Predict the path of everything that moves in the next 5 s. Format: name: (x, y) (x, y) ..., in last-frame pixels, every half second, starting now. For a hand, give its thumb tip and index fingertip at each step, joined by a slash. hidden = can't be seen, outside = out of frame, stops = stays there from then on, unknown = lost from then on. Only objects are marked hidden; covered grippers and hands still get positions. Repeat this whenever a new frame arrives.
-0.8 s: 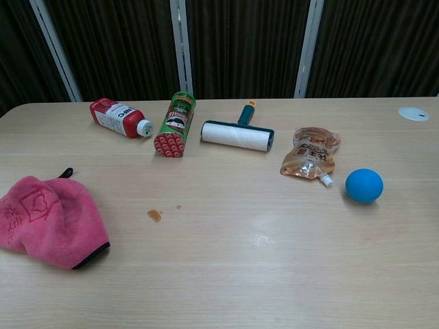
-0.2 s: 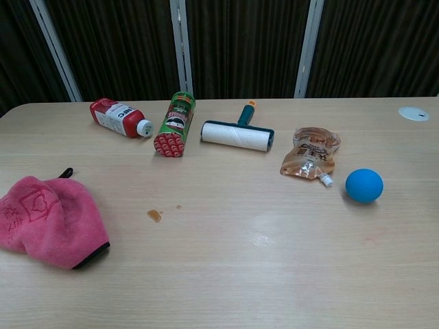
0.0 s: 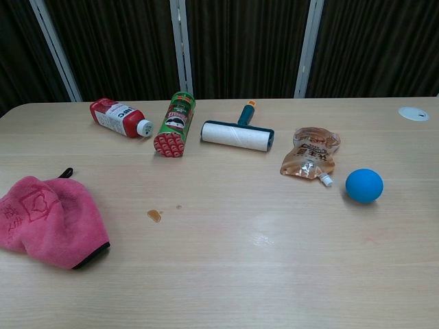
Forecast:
pink cloth with black trim: (49, 219) (49, 219) (49, 219) (50, 220) (56, 223) (72, 216) (136, 191) (189, 207) (202, 239) (173, 237) (106, 224)
left robot hand: outside outside (0, 216)/(27, 155) (14, 235)/(60, 171) (36, 231)/(64, 188) (60, 211)/(69, 186) (121, 179)/(129, 156) (172, 192)/(179, 169) (184, 223)/(192, 202) (150, 230)/(157, 209) (86, 220)/(92, 200)

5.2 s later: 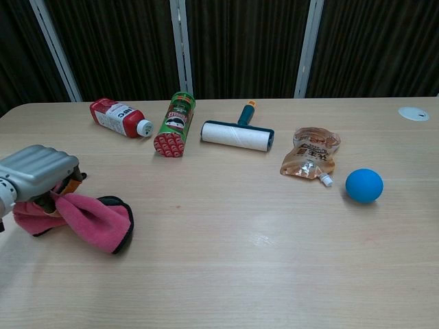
pink cloth with black trim: (75, 219) (71, 218) (134, 236) (166, 239) (128, 211) (64, 154) (58, 160) (50, 191) (37, 217) (29, 227) (30, 223)
left robot hand: (58, 215)/(64, 195) (51, 213)/(57, 192) (114, 228)/(120, 206) (144, 227)/(151, 206) (109, 201)/(116, 181) (43, 143)/(50, 122) (44, 148)/(54, 127) (16, 149)/(53, 116) (0, 162)/(26, 119) (0, 173)/(10, 127) (0, 161)/(26, 114)

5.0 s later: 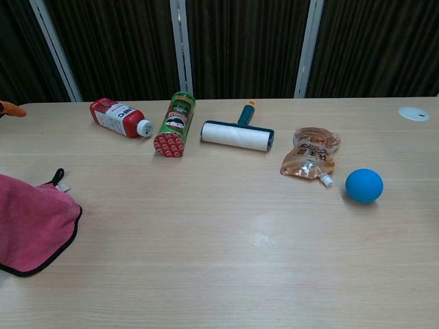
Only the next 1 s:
left robot hand: (0, 161)/(26, 114) (0, 199)/(42, 154) outside

